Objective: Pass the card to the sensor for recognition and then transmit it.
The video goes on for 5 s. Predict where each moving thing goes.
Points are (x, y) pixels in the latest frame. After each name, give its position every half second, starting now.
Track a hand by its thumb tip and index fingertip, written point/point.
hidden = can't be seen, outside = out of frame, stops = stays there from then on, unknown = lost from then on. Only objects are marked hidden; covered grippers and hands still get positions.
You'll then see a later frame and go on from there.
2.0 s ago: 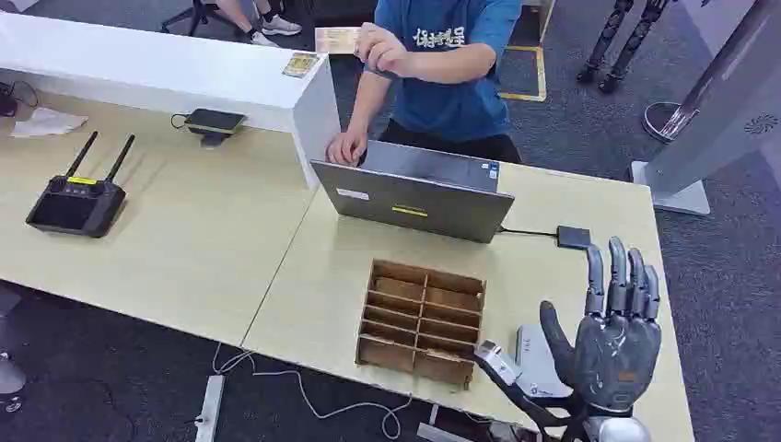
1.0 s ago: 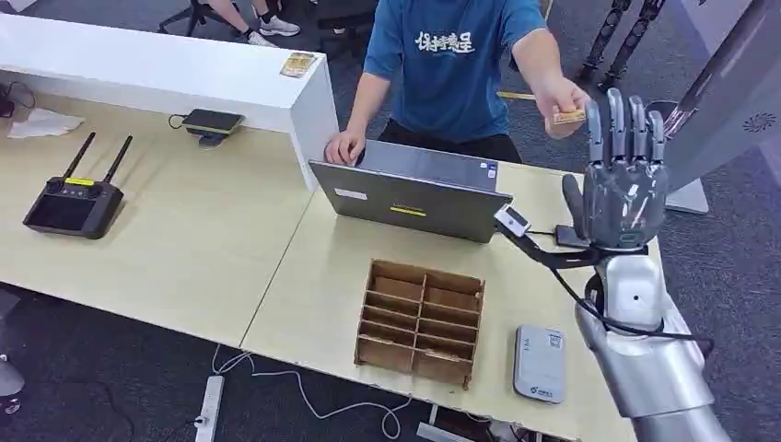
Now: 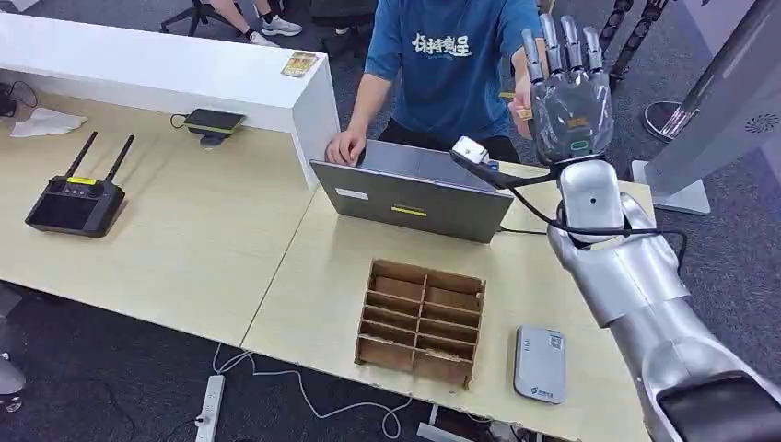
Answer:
yellow printed card: (537, 112) (535, 111) (533, 110) hidden (510, 128) (548, 156) (580, 232) (599, 289) (576, 330) (562, 341) (554, 349)
five-fingered robot hand: (536, 120)/(527, 32) (535, 117)/(523, 38) (535, 114)/(522, 56) (535, 109)/(526, 88) (535, 132)/(537, 117) (563, 159)/(576, 151) (594, 236)/(604, 225) (614, 294)/(627, 286) (592, 337)/(602, 325) (572, 348)/(582, 337) (564, 352)/(574, 342)
human hand on the right: (524, 106)/(533, 116) (520, 105)/(530, 114) (516, 104)/(527, 115) (514, 106)/(524, 117) (511, 184)/(515, 195) stops

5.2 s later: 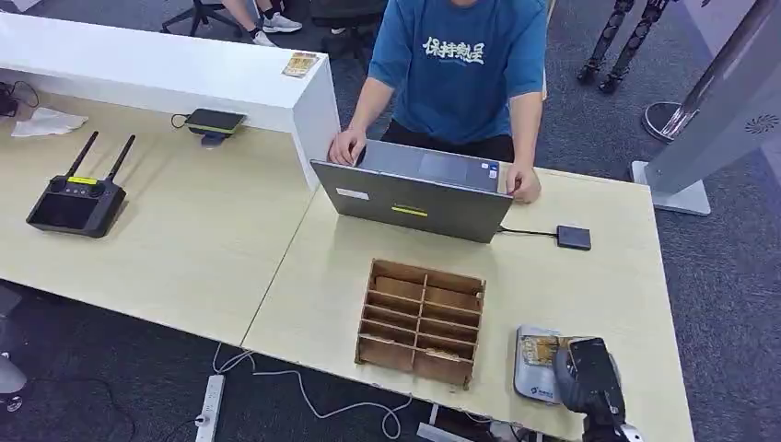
yellow printed card: (552, 352) (555, 361) (556, 364) (552, 359) (554, 339) (569, 285) (602, 212) (635, 140) (643, 118) (644, 108) (618, 97)
five-fingered robot hand: (563, 353)/(572, 343) (567, 361)/(576, 353) (567, 364)/(577, 354) (563, 359)/(569, 346) (563, 343)/(562, 329) (575, 292)/(583, 278) (610, 217)/(619, 203) (644, 142)/(654, 129) (650, 121)/(661, 107) (649, 113)/(661, 99) (644, 114)/(661, 95)
human hand on the right: (509, 187)/(514, 195) (509, 187)/(514, 195) (509, 187)/(514, 195) (509, 187)/(514, 195) (509, 187)/(514, 195) (514, 181)/(521, 189) (541, 151)/(556, 156) (568, 122)/(591, 124) (590, 113)/(615, 109) (611, 109)/(636, 98) (608, 99)/(631, 83)

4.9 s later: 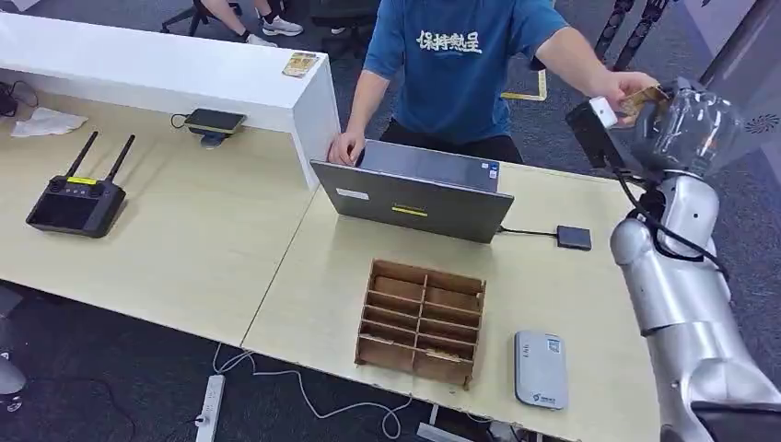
yellow printed card: (644, 100) (513, 86) (382, 71) (304, 62) stops
five-fingered robot hand: (648, 107)/(660, 93) (629, 142)/(666, 105) (609, 176)/(672, 116) (591, 219)/(665, 148) (572, 276)/(638, 209) (554, 333)/(612, 270) (533, 373)/(582, 311) (507, 388)/(547, 324) (481, 402)/(512, 336) (460, 399)/(484, 332) (451, 386)/(470, 319)
human hand on the right: (627, 106)/(653, 89) (532, 69)/(545, 56) (437, 31)/(437, 23) (384, 8)/(379, 4) (396, 8)/(397, 3) (408, 8)/(415, 3) (426, 30)/(436, 27) (455, 86)/(463, 87) (483, 142)/(489, 148) (492, 164)/(495, 171) (477, 156)/(478, 166)

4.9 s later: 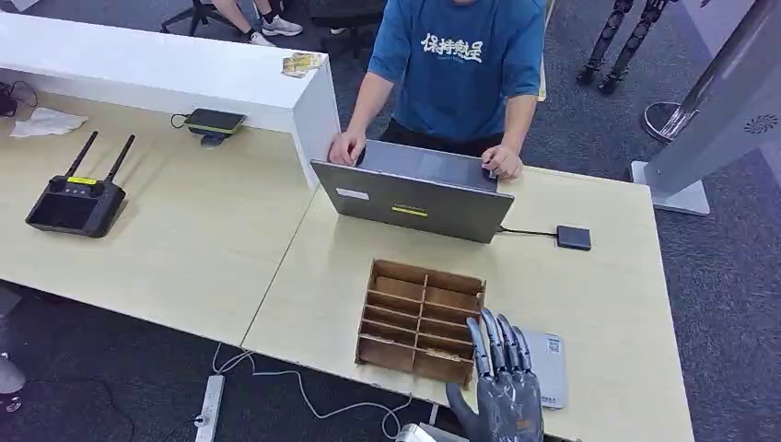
five-fingered robot hand: (451, 387)/(471, 320) (449, 383)/(464, 317) (440, 390)/(442, 326) (436, 392)/(430, 328) (439, 385)/(433, 321) (441, 380)/(432, 316) (442, 380)/(431, 316) (447, 381)/(436, 317) stops
human hand on the right: (484, 159)/(486, 167) (448, 144)/(449, 159) (483, 162)/(483, 176) (504, 174)/(504, 186) stops

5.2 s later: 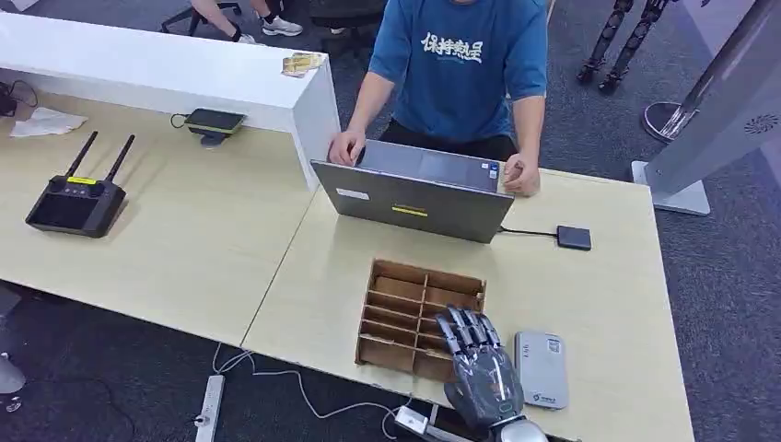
yellow printed card: (443, 355) (443, 355) (443, 355) (443, 357) (445, 365) (449, 358) (465, 327) (494, 299) (546, 217) (559, 123) (552, 93)
five-fingered robot hand: (449, 387)/(441, 317) (448, 392)/(439, 323) (447, 393)/(439, 331) (447, 378)/(442, 347) (448, 370)/(445, 354) (451, 363)/(447, 349) (470, 334)/(468, 322) (500, 306)/(501, 293) (552, 223)/(557, 208) (564, 128)/(572, 110) (555, 99)/(563, 80)
human hand on the right: (506, 173)/(506, 184) (506, 173)/(506, 184) (507, 174)/(507, 185) (508, 175)/(508, 186) (508, 175)/(508, 186) (508, 175)/(508, 186) (508, 175)/(508, 186) (507, 175)/(507, 186) (508, 162)/(504, 170) (532, 93)/(546, 103) (532, 86)/(551, 85)

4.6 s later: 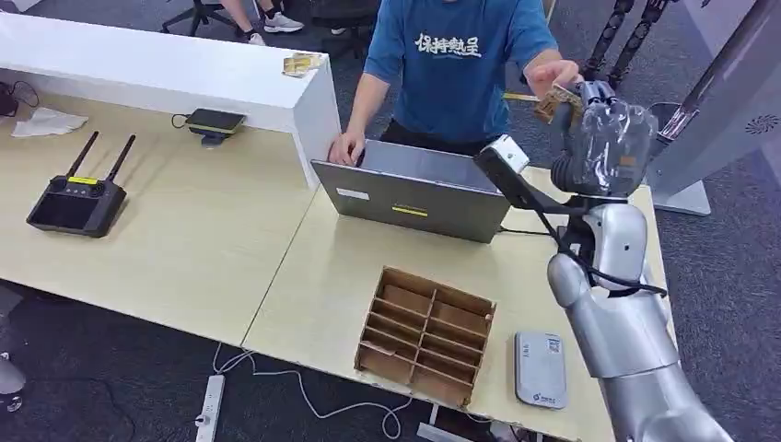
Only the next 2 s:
yellow printed card: (560, 104) (551, 91) (500, 75) (421, 58) (343, 40)
five-fingered robot hand: (565, 109)/(572, 90) (552, 96)/(560, 77) (542, 98)/(555, 63) (535, 110)/(554, 47) (527, 121)/(553, 32)
human hand on the right: (538, 77)/(556, 87) (530, 88)/(549, 85) (488, 80)/(502, 75) (422, 59)/(429, 60) (356, 38)/(355, 45)

